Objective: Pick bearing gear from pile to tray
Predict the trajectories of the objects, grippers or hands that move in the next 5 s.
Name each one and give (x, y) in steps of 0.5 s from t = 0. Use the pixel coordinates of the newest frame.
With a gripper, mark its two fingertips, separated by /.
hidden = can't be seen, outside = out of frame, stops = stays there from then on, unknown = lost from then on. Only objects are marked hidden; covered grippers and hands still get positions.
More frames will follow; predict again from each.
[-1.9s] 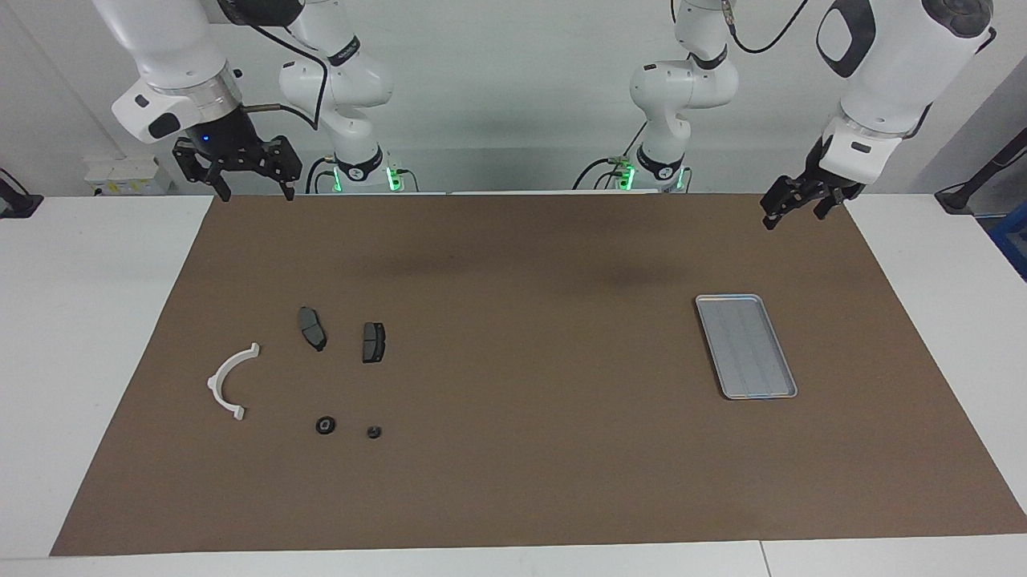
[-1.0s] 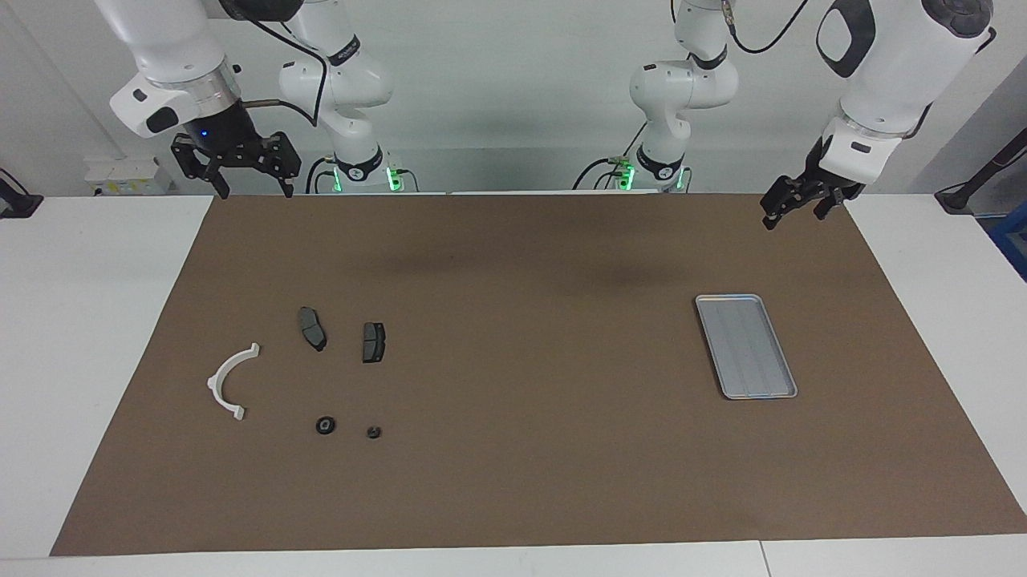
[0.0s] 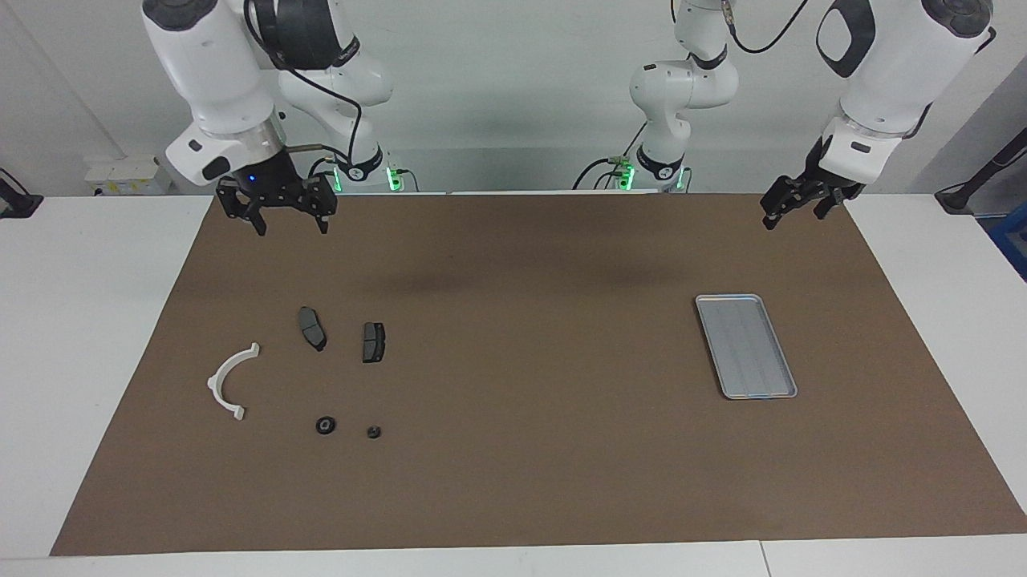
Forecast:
small black bearing gear: (374, 431) (374, 431) (374, 431) (374, 431) (374, 431) (374, 431) (374, 431) (375, 438) (377, 442) (381, 390) (489, 306)
robot's right gripper: (265, 231)/(322, 229) (314, 326)/(365, 324) (336, 388)/(384, 387) (340, 414)/(387, 414) (348, 424)/(395, 425) (349, 429)/(392, 430) (356, 436)/(387, 437) (365, 440)/(377, 441) (363, 438)/(375, 439) (366, 384)/(379, 385) (477, 297)/(489, 301)

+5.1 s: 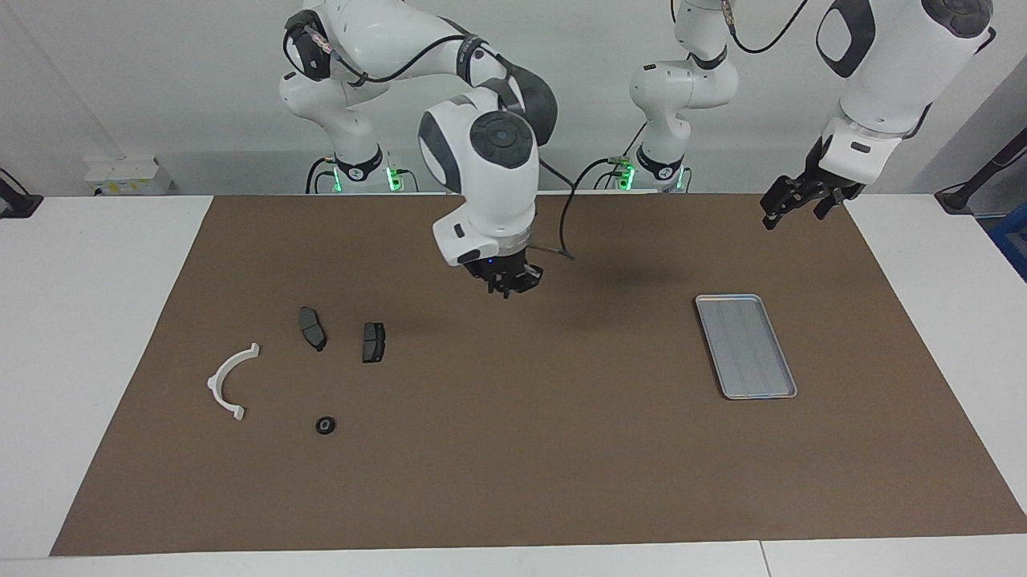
small black bearing gear: (505, 295) (562, 280) (580, 325) (582, 339) (580, 336) (579, 335) (579, 335) (579, 335) (579, 335) (572, 335) (588, 330)
robot's left gripper: (772, 225)/(819, 215) (772, 224)/(818, 214) (770, 225)/(817, 215) (759, 226)/(806, 217) (747, 232)/(793, 224) (645, 300)/(685, 284) (570, 340)/(603, 319) (573, 344)/(599, 327) (571, 344)/(594, 330) (574, 342)/(587, 333) (595, 332)/(603, 327)
robot's right gripper: (494, 290)/(506, 294) (568, 289)/(579, 294) (574, 335)/(583, 339) (571, 337)/(583, 343) (527, 326)/(567, 347) (414, 332)/(467, 341) (308, 370)/(362, 372) (297, 403)/(347, 406) (303, 422)/(351, 425) stops

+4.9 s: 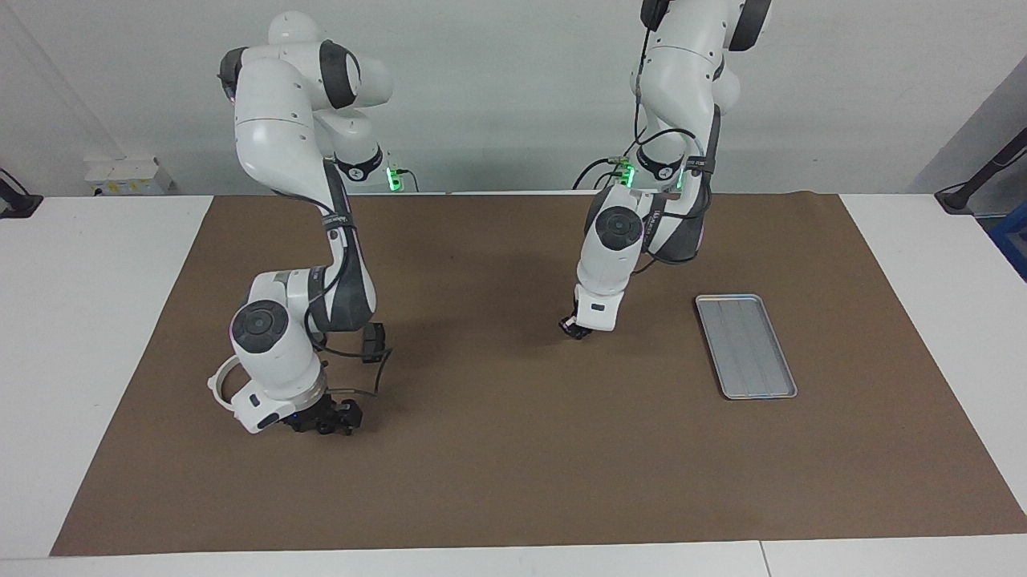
small black bearing gear: (568, 332) (695, 319) (720, 318) (732, 316) stops
larger black bearing gear: (326, 425) (326, 425) (328, 425) (332, 405) (427, 330) (533, 294) (567, 321) (562, 334) stops
robot's left gripper: (586, 334)/(594, 329) (693, 323)/(703, 319) (745, 319)/(756, 318) (732, 314)/(742, 314) (731, 314)/(741, 314) (730, 316)/(740, 316) (726, 317)/(741, 316) (720, 318)/(759, 313) (709, 318)/(749, 311) (642, 323)/(678, 306) (548, 341)/(581, 321)
robot's right gripper: (300, 427)/(347, 430) (309, 429)/(343, 431) (314, 430)/(332, 431) (312, 408)/(330, 409) (396, 316)/(416, 319) (528, 284)/(545, 291) (560, 326)/(574, 334) (553, 336)/(567, 343) (523, 322)/(558, 343) (440, 334)/(488, 348) (359, 352)/(410, 362)

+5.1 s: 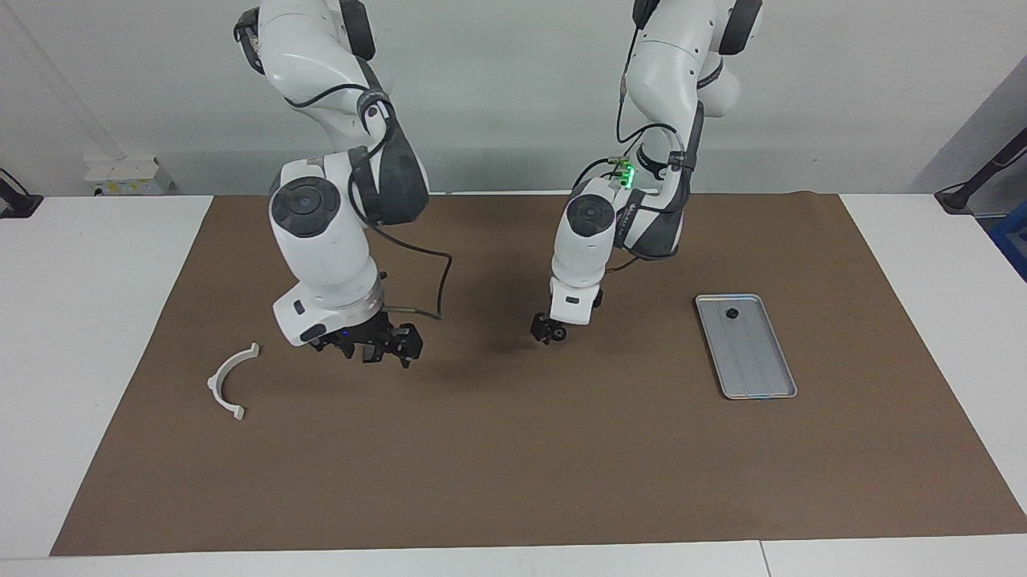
larger black bearing gear: (558, 333) (558, 333) (557, 333) (551, 333) (570, 329) (703, 336) (737, 347) (748, 352) stops
robot's left gripper: (547, 343)/(580, 323) (550, 347)/(579, 329) (547, 343)/(571, 329) (550, 342)/(568, 331) (571, 336)/(583, 328) (704, 342)/(717, 336) (741, 355)/(754, 349) (749, 358)/(762, 352) (744, 358)/(757, 352) (738, 358)/(762, 347) (768, 296)/(805, 279)
robot's right gripper: (349, 355)/(401, 363) (261, 323)/(319, 321) (247, 244)/(306, 243) (233, 228)/(292, 228) (226, 229)/(287, 227) (224, 216)/(285, 214) (233, 207)/(292, 205) stops

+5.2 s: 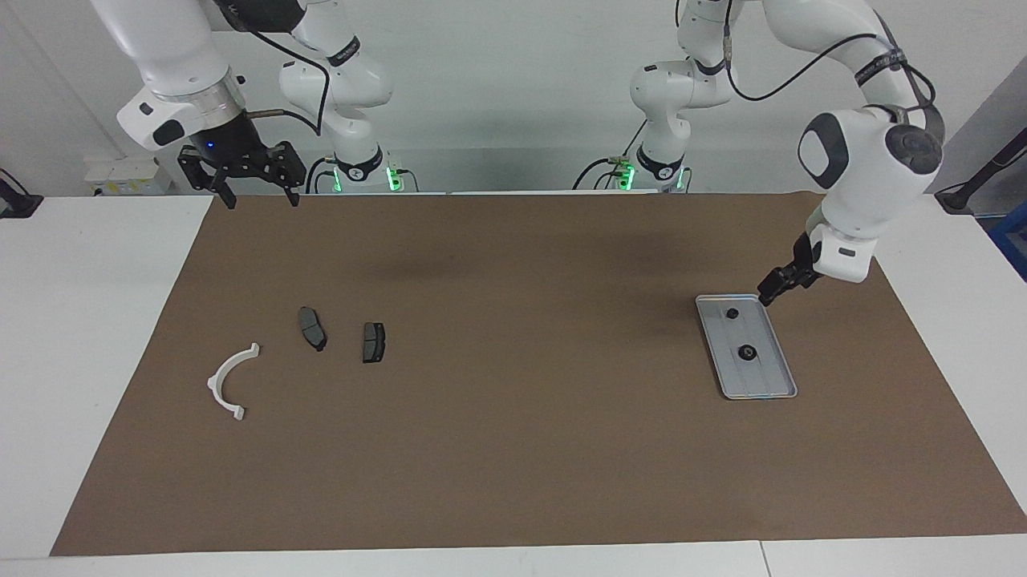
robot's left gripper: (767, 266)/(806, 250) (764, 258)/(805, 243) (767, 252)/(811, 241) (775, 239)/(822, 231) (776, 228)/(825, 220) stops

